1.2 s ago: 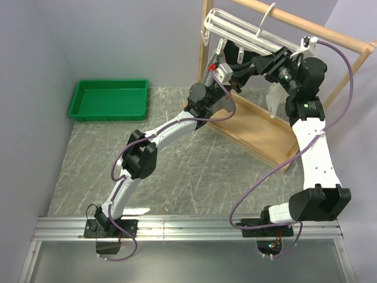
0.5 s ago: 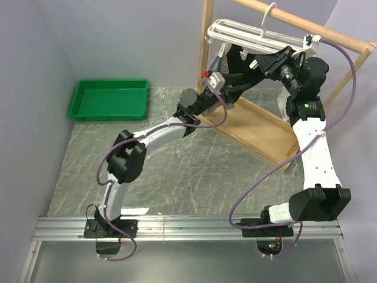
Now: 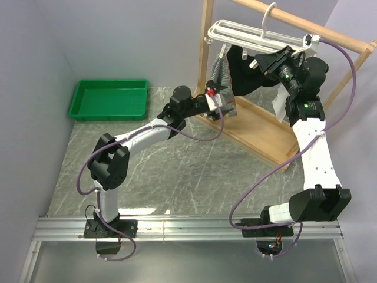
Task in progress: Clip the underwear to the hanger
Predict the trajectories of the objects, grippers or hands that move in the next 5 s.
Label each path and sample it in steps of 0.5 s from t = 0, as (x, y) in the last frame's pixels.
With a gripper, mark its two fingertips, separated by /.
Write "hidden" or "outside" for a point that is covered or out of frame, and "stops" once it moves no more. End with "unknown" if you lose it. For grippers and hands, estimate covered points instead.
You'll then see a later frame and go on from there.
grey striped underwear: (221, 86) (217, 84) (217, 84) (216, 84) (215, 84) (214, 85) (219, 89) (225, 91) (227, 90) stops
white underwear: (287, 96) (282, 99) stops
robot's left gripper: (227, 88)/(233, 108) (235, 87)/(231, 109) (238, 99)/(228, 117) (238, 92)/(228, 108) (230, 102)/(226, 107) (228, 105)/(228, 105) (231, 89)/(231, 89) (234, 78)/(234, 78) (237, 75)/(237, 75) (240, 76)/(240, 76) (241, 74)/(241, 74)

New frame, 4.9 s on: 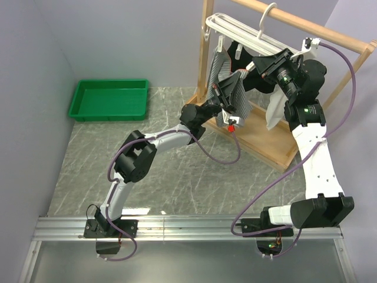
grey striped underwear: (229, 89) (230, 88) (231, 87) (232, 87) (233, 86) (232, 86) (233, 86) (238, 84) (234, 89) (238, 83) (235, 89)
black underwear: (252, 67) (252, 66) (252, 65) (252, 65) (252, 65) (253, 65) (254, 63) (258, 61) stops
white underwear: (280, 99) (281, 97) (281, 98) (280, 98) (282, 99) (279, 96) (287, 95) (283, 92) (289, 96) (287, 94) (289, 96)
robot's left gripper: (241, 74)/(241, 74) (243, 75)/(243, 75) (244, 73)/(244, 73) (246, 71)/(246, 71) (247, 71)/(247, 71) (248, 68)/(248, 68) (244, 67)/(249, 72) (229, 87)/(234, 101) (188, 73)/(204, 92) (130, 114)/(148, 115) (122, 125)/(141, 126)
robot's right gripper: (254, 58)/(256, 60) (253, 59)/(256, 60) (253, 59)/(256, 61) (253, 59)/(255, 61) (252, 58)/(255, 60) (244, 65)/(249, 68) (240, 65)/(250, 72) (254, 67)/(268, 71) (247, 98)/(263, 95) (231, 135)/(248, 130) (235, 138)/(254, 133)

